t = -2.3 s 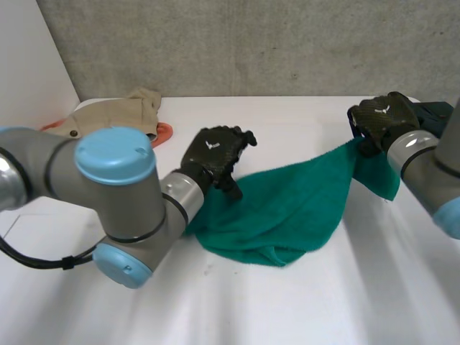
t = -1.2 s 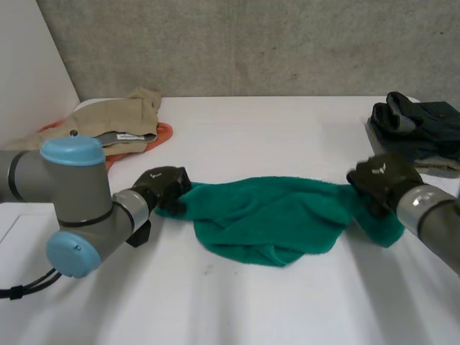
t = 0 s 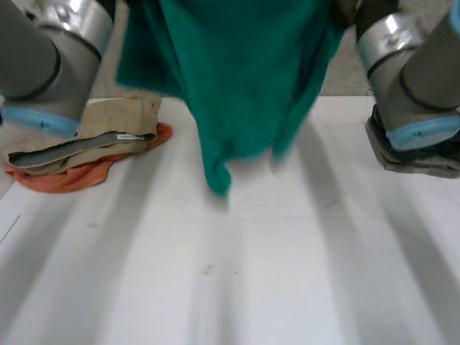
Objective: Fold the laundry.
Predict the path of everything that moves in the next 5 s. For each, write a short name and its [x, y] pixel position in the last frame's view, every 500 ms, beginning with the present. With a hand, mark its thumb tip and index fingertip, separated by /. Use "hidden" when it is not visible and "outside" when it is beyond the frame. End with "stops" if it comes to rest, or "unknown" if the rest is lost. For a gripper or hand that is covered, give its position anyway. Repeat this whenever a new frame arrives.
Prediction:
green towel: [234, 68] [232, 109] [231, 150] [231, 174] [234, 171] [237, 169] [230, 175] [244, 184] [244, 185] [255, 181] [263, 184]
left robot hand: outside outside outside [146, 211]/[161, 173] [151, 199]/[164, 168] [156, 187]/[167, 164] [144, 174]/[149, 164] [155, 236]/[175, 193] [159, 230]/[175, 196] [167, 199]/[175, 184] [149, 168]/[157, 154]
right robot hand: [339, 20]/[335, 4] [339, 90]/[332, 72] [339, 161]/[329, 140] [339, 203]/[327, 181] [339, 204]/[327, 181] [339, 205]/[326, 182] [342, 196]/[330, 172] [350, 188]/[336, 164] [346, 192]/[335, 170] [346, 192]/[336, 170] [356, 167]/[342, 146]

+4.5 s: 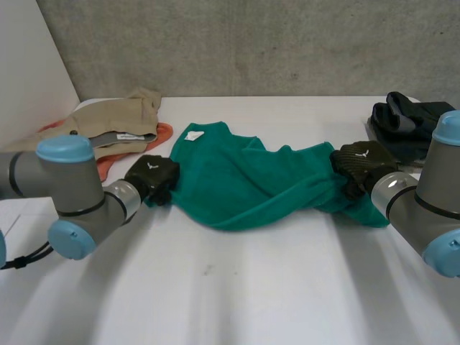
green towel: [255, 181] [263, 184] [265, 140] [267, 175] [266, 188] [263, 187] [266, 171] [268, 186] [259, 191] [258, 189] [290, 193]
left robot hand: [167, 199]/[175, 184] [149, 168]/[157, 154] [132, 105]/[140, 90] [136, 157]/[142, 143] [136, 175]/[141, 160] [135, 171]/[140, 156] [109, 153]/[114, 138] [115, 167]/[122, 153] [143, 163]/[154, 134] [148, 175]/[166, 121] [148, 186]/[167, 128]
right robot hand: [346, 192]/[336, 170] [356, 167]/[342, 146] [366, 113]/[354, 87] [365, 170]/[347, 131] [377, 223]/[353, 183] [379, 236]/[357, 209] [425, 194]/[409, 175] [423, 176]/[409, 157] [379, 163]/[365, 138] [396, 204]/[380, 162] [447, 198]/[436, 174]

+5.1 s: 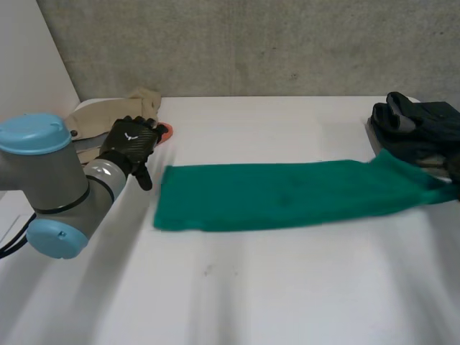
green towel: [298, 194] [258, 189] [251, 198] [243, 202] [232, 203] [230, 204] [230, 204] [233, 187] [262, 161] [395, 115] [426, 110]
left robot hand: [148, 188]/[167, 130] [138, 191]/[154, 128] [144, 191]/[161, 127] [168, 189]/[184, 124] [194, 187]/[210, 120] [211, 184]/[236, 117] [225, 180]/[263, 115] [225, 175]/[266, 111] [222, 169]/[264, 104] [226, 159]/[268, 87] [247, 173]/[295, 97]
right robot hand: [459, 194]/[448, 175] [259, 210]/[234, 187] [287, 224]/[263, 177] [283, 213]/[262, 155] [257, 196]/[239, 131] [253, 218]/[230, 155] [254, 250]/[225, 190] [253, 213]/[229, 167] [280, 163]/[265, 131] [423, 125]/[417, 99] [458, 118]/[455, 88]

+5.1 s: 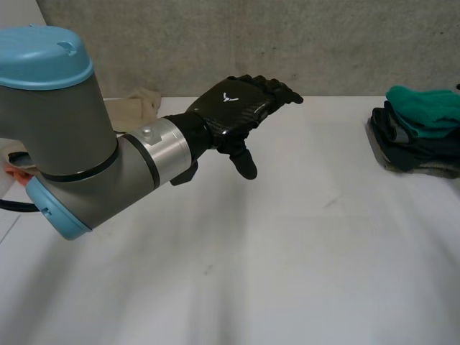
khaki shorts: [97, 132] [97, 132] [97, 132] [122, 136] [224, 163] [250, 188] [246, 190] [230, 187] [213, 187] [215, 187] [229, 186]
left robot hand: [252, 177]/[301, 101] [157, 150]/[185, 81] [57, 125]/[65, 74] [95, 134]/[103, 116] [238, 132]/[254, 99] [218, 185]/[248, 126] [160, 182]/[179, 149] [149, 138]/[156, 122] [149, 125]/[153, 107] [157, 130]/[161, 113] [158, 153]/[162, 134]
right robot hand: [459, 119]/[457, 87] outside [338, 195]/[307, 132] [349, 221]/[319, 160] [372, 207]/[353, 142] [340, 232]/[320, 162] [278, 254]/[257, 194] [318, 184]/[303, 151] [293, 232]/[275, 177] [243, 277]/[226, 227] [292, 213]/[277, 190]

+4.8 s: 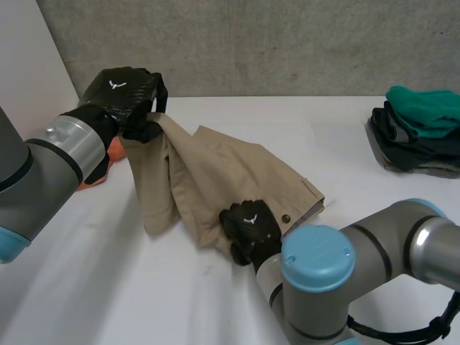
khaki shorts: [216, 185] [248, 188] [270, 50] [254, 144] [251, 223] [252, 196] [250, 191] [261, 195] [272, 194] [263, 198] [262, 212]
left robot hand: [157, 130]/[161, 113] [159, 186]/[163, 165] outside [160, 245]/[172, 225] [145, 294]/[174, 265] [175, 173]/[193, 142] [195, 141]/[214, 88] [195, 158]/[214, 91] [190, 169]/[209, 98] [199, 156]/[216, 81] [222, 173]/[238, 102]
right robot hand: [238, 258]/[225, 230] [372, 144]/[356, 131] outside [338, 218]/[320, 201] [369, 255]/[346, 239] [358, 190]/[342, 164] [361, 163]/[349, 110] [360, 212]/[347, 169] [324, 215]/[306, 191] [262, 208]/[236, 165] [300, 192]/[281, 125]

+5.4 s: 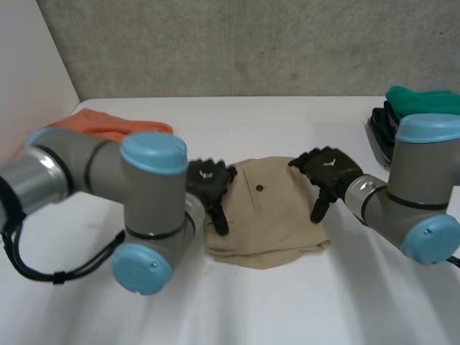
green towel: [427, 111] [427, 111] [427, 111] [427, 114] [427, 127] [428, 132] stops
khaki shorts: [263, 213] [258, 212] [253, 201] [277, 162] [374, 126] [423, 106] stops
orange towel: [81, 150] [81, 150] [81, 150] [81, 150] [81, 150] [81, 150] [81, 150] [81, 150] [132, 167] [196, 188] [260, 208]
left robot hand: [224, 232]/[235, 172] [254, 172]/[301, 100] [268, 183]/[321, 108] [266, 168]/[320, 90] [261, 167]/[316, 87] [265, 169]/[323, 87] [262, 111]/[307, 18] [104, 140]/[125, 79] [107, 157]/[125, 101] [161, 164]/[179, 104] [214, 171]/[233, 106]
right robot hand: [315, 220]/[290, 164] [293, 260]/[260, 195] [283, 223]/[258, 170] [309, 162]/[294, 130] [408, 141]/[399, 115] outside outside [346, 185]/[316, 121] [353, 193]/[327, 129] [363, 204]/[341, 139] [372, 215]/[354, 149]

